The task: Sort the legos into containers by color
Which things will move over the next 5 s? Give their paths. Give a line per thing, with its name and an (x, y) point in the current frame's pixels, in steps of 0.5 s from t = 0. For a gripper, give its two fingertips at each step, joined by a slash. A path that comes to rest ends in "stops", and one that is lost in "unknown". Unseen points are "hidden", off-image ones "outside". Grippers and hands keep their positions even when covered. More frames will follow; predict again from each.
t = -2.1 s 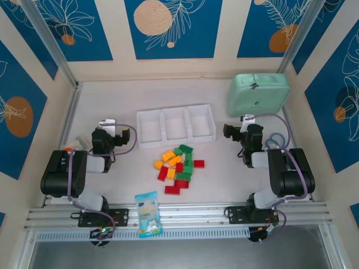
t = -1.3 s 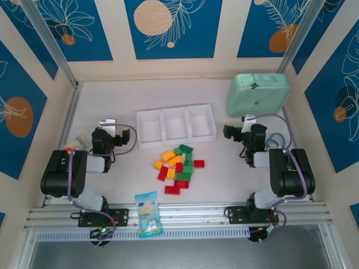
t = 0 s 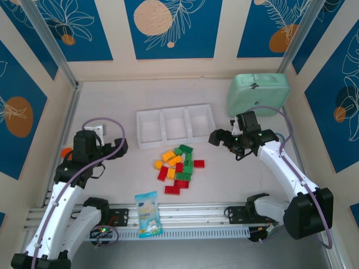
red rectangular lego brick: (199, 164) (199, 164) (199, 164) (199, 164) (200, 164) (206, 163) (204, 130) (199, 114) hidden hidden (199, 118)
robot's left gripper: (103, 145)/(123, 142) (105, 144)/(124, 139) (105, 150)/(124, 145) (107, 151)/(126, 149) (109, 151)/(127, 149) (110, 150)/(128, 149) (110, 150)/(129, 148) stops
robot's right gripper: (212, 141)/(229, 149) (220, 135)/(237, 142) (205, 156)/(222, 160) (195, 162)/(212, 163) (196, 165)/(210, 165) (202, 164)/(210, 164) (199, 133)/(207, 133) (193, 115)/(203, 115) (186, 124)/(206, 125) (186, 153)/(202, 153) (186, 155)/(198, 155)

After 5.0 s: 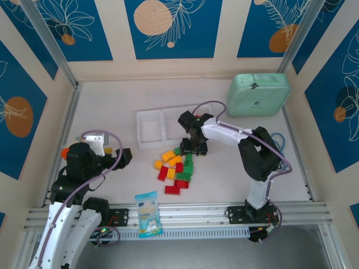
small green lego brick: (188, 157) (190, 157) (194, 157) (185, 131) (176, 123) (174, 126) stops
robot's right gripper: (186, 155)/(198, 155) (187, 158)/(196, 158) (192, 157)/(197, 157) (183, 128)/(188, 127) (173, 120)/(179, 120) (170, 122)/(183, 122) (180, 151)/(191, 144) (184, 151)/(193, 144) (186, 151)/(195, 143) (185, 152)/(193, 145) (185, 153)/(193, 147)

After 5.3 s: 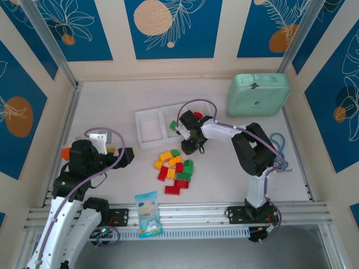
small green lego brick: (188, 163) (188, 163) (188, 163) (188, 163) (188, 163) (188, 163) (188, 163) (189, 163) (197, 164) stops
robot's right gripper: (188, 151)/(193, 147) (185, 149)/(188, 146) (172, 118)/(176, 116) (172, 121)/(181, 118) (172, 126)/(185, 122) (181, 148)/(200, 145) (183, 163)/(200, 162) (187, 163)/(198, 163) (198, 159)/(208, 159) (192, 161)/(205, 160) (196, 164)/(204, 163)

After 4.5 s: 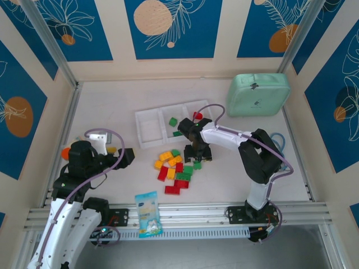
small green lego brick: (197, 165) (199, 165) (195, 156) (182, 134) (176, 127) stops
small green lego brick: (176, 153) (176, 153) (176, 153) (176, 153) (176, 153) (176, 153) (178, 153) (181, 152) (185, 151) stops
robot's right gripper: (192, 161)/(205, 160) (196, 164)/(204, 163) (195, 159)/(201, 158) (178, 128)/(183, 127) (172, 123)/(183, 121) (169, 122)/(188, 120) (173, 144)/(188, 141) (173, 152)/(186, 149) (180, 153)/(191, 150) stops

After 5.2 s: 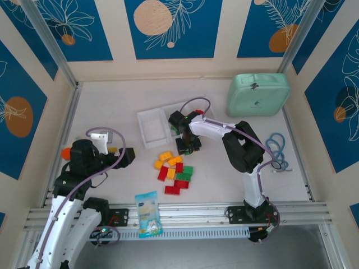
small green lego brick: (188, 151) hidden hidden hidden (169, 117) stops
robot's left gripper: (117, 149)/(134, 149) (117, 149)/(134, 149) (117, 149)/(134, 149) (117, 149)/(134, 149) (118, 149)/(134, 149) (136, 158)/(152, 161) (155, 150)/(168, 158) (162, 152)/(169, 161) (164, 156)/(168, 162) (163, 154)/(166, 158) (155, 136)/(160, 139)
robot's right gripper: (185, 153)/(193, 151) (182, 141)/(187, 139) (175, 112)/(180, 112) (172, 116)/(181, 116) (174, 118)/(189, 117) (194, 132)/(212, 132) (214, 133)/(232, 136) (215, 133)/(232, 137) (215, 132)/(232, 137) (216, 132)/(232, 136) (219, 129)/(235, 134)

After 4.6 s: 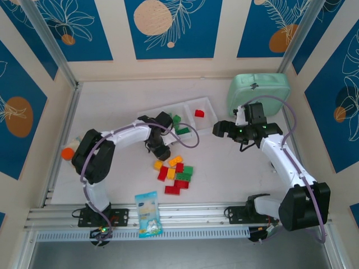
robot's left gripper: (162, 154)/(165, 158) (149, 131)/(155, 134) (150, 122)/(155, 122) (151, 119)/(157, 118) (146, 123)/(162, 121) (146, 154)/(164, 156) (155, 164)/(168, 168) (156, 164)/(165, 167) (152, 164)/(159, 166) (151, 164)/(156, 165) (148, 154)/(153, 155)

